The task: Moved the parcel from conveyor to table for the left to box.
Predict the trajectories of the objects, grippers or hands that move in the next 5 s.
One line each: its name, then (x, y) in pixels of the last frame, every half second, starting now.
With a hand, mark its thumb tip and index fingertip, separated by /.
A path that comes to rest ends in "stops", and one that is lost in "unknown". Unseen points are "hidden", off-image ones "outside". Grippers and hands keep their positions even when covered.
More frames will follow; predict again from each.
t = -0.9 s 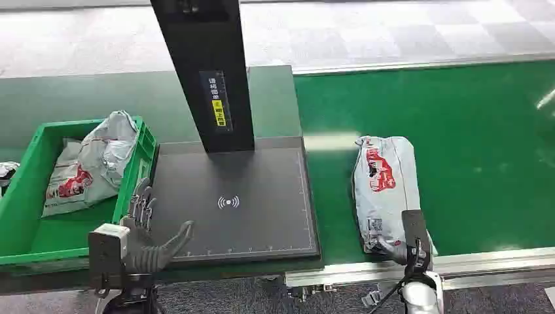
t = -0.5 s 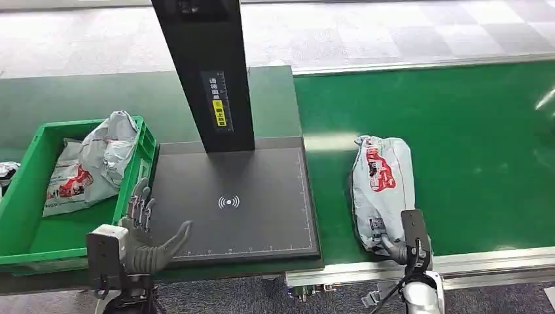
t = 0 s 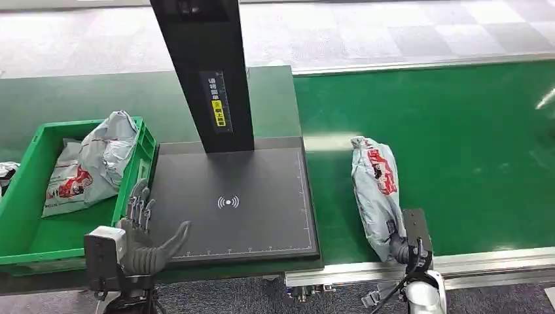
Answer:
grey parcel bag with red print: (378, 198) (392, 159) (343, 106) (199, 164) (202, 186) (218, 198) (228, 205) (229, 205) (230, 205) (231, 204) (230, 195)
flat white parcel bag with red print: hidden hidden hidden hidden (554, 131) (553, 137) (552, 143) (551, 149) (551, 155) (550, 160) (550, 163)
left robot hand: (188, 221)/(146, 179) (191, 221)/(147, 179) (202, 219)/(160, 168) (205, 206)/(159, 157) (204, 207)/(161, 159) (200, 212)/(158, 165) (208, 217)/(173, 169) (234, 223)/(214, 169) (260, 228)/(255, 169) (274, 232)/(274, 175) (270, 217)/(270, 172)
right robot hand: (393, 231)/(401, 214) (401, 200)/(414, 191) (364, 160)/(384, 147) (244, 197)/(254, 175) (238, 219)/(248, 196) (250, 216)/(259, 181) (265, 209)/(276, 161) (283, 193)/(304, 136) (301, 177)/(331, 110) (311, 178)/(344, 106) (319, 180)/(354, 107)

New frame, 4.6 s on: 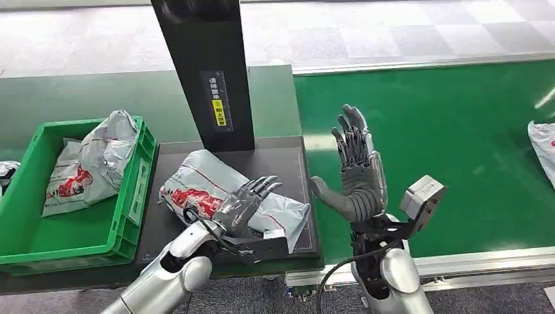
grey parcel bag with red print: (232, 204) (229, 193) (226, 181) (178, 145) (142, 120) (126, 117) (91, 110) (61, 114) (48, 127) (60, 143) (72, 168)
flat white parcel bag with red print: (550, 160) (549, 163) (549, 166) (548, 169) (548, 171) (547, 173) (546, 175) (544, 176) (542, 178) stops
left robot hand: (276, 232)/(277, 177) (269, 213)/(268, 171) (261, 193)/(260, 165) (188, 149)/(173, 128) (137, 107)/(114, 91) (123, 90)/(101, 75) (80, 75)/(52, 62) (43, 78)/(11, 67) (36, 89)/(2, 82) (49, 96)/(2, 102) (73, 124)/(7, 152)
right robot hand: (313, 179)/(346, 106) (320, 181)/(355, 108) (327, 183)/(365, 109) (336, 189)/(377, 116) (340, 186)/(383, 115) (340, 182)/(382, 112) (341, 185)/(382, 118) (343, 189)/(384, 123) (345, 189)/(386, 125) (345, 189)/(386, 124) (350, 197)/(393, 131)

